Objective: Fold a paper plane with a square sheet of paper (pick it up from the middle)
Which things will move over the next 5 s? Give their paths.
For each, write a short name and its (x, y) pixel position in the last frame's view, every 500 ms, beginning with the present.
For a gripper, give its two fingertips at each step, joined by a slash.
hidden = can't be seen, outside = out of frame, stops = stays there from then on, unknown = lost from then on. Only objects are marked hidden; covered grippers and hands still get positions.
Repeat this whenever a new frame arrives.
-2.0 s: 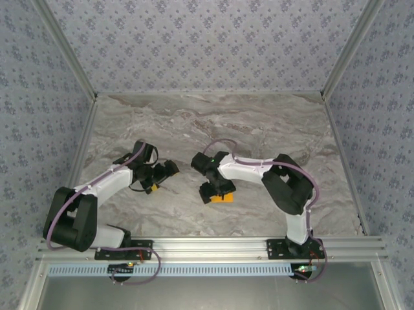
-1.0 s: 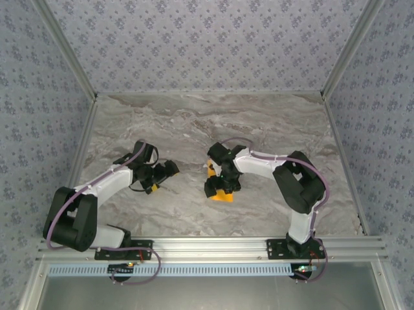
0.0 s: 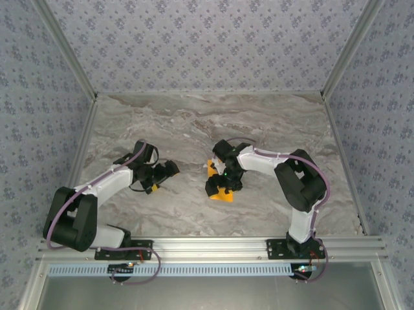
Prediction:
robot's left gripper: (159, 186)/(176, 174) (159, 186)/(176, 174) (159, 186)/(176, 174) (160, 187)/(178, 174) (166, 186)/(183, 174) (184, 186)/(195, 176) (190, 186)/(201, 177) (197, 187)/(207, 180) (205, 191)/(214, 186) (207, 194)/(215, 190) (208, 193)/(215, 191)
robot's right gripper: (212, 198)/(228, 195) (212, 198)/(228, 195) (212, 198)/(228, 195) (215, 200)/(228, 194) (215, 197)/(228, 195) (216, 195)/(227, 195) (223, 180)/(231, 180) (228, 165)/(232, 165) stops

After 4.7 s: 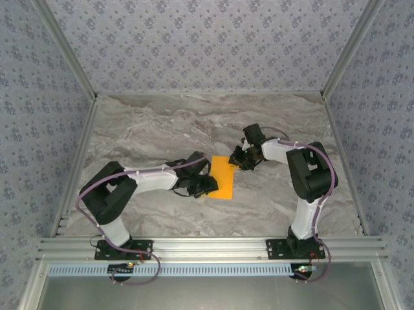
robot's left gripper: (207, 193)/(215, 190) (211, 193)/(217, 191) (197, 182)/(204, 178) (168, 181)/(179, 171) (166, 182)/(178, 170) (170, 183)/(182, 170) (176, 182)/(187, 170) (177, 183)/(188, 172) (177, 183)/(189, 172) stops
robot's right gripper: (231, 164)/(233, 166) (231, 164)/(233, 166) (225, 167)/(233, 167) (206, 189)/(221, 184) (207, 193)/(220, 189) (210, 190)/(221, 190) (211, 188)/(221, 190) (211, 189)/(221, 190) (206, 194)/(222, 190) (211, 194)/(224, 190) (212, 191)/(223, 191)

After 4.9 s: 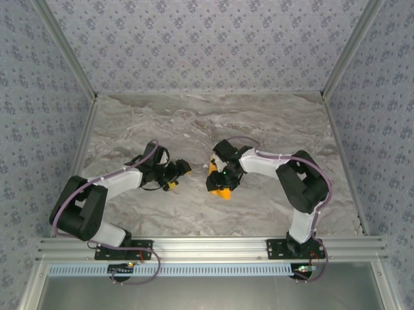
robot's left gripper: (178, 183)/(190, 172) (192, 180)/(199, 173) (207, 184)/(209, 183) (209, 185)/(210, 184) (193, 176)/(195, 174) (192, 178)/(194, 176) (193, 178)/(196, 176) (200, 182)/(203, 179) (197, 180)/(200, 177) stops
robot's right gripper: (212, 192)/(223, 191) (214, 189)/(222, 191) (215, 186)/(221, 189) (216, 186)/(221, 188) (215, 188)/(229, 185) (217, 193)/(233, 192) (221, 191)/(233, 193) (224, 190)/(233, 193) (212, 184)/(228, 183) (214, 191)/(228, 190) (218, 188)/(228, 190)

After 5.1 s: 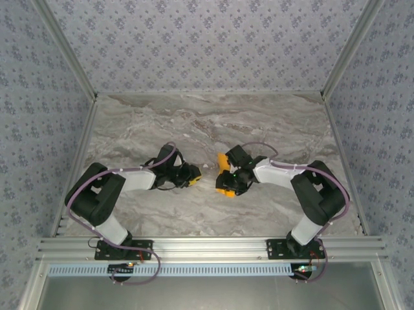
robot's left gripper: (199, 179)/(202, 176) (208, 183)/(211, 180) (214, 182)/(218, 178) (219, 178)/(223, 173) (220, 176)/(224, 171) (218, 176)/(222, 172) (213, 182)/(217, 178) (218, 185)/(220, 183) stops

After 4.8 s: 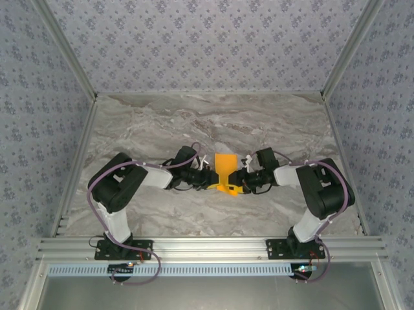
orange paper sheet: (226, 173) (220, 172) (213, 170) stops
robot's left gripper: (220, 184)/(221, 183) (220, 184)/(220, 184) (214, 180)/(214, 180) (206, 183)/(207, 183) stops
robot's right gripper: (226, 185)/(231, 189) (228, 187)/(234, 190) (225, 179)/(237, 182) (217, 150)/(230, 158) (217, 149)/(230, 157) (214, 145)/(226, 152) (212, 146)/(225, 154) stops

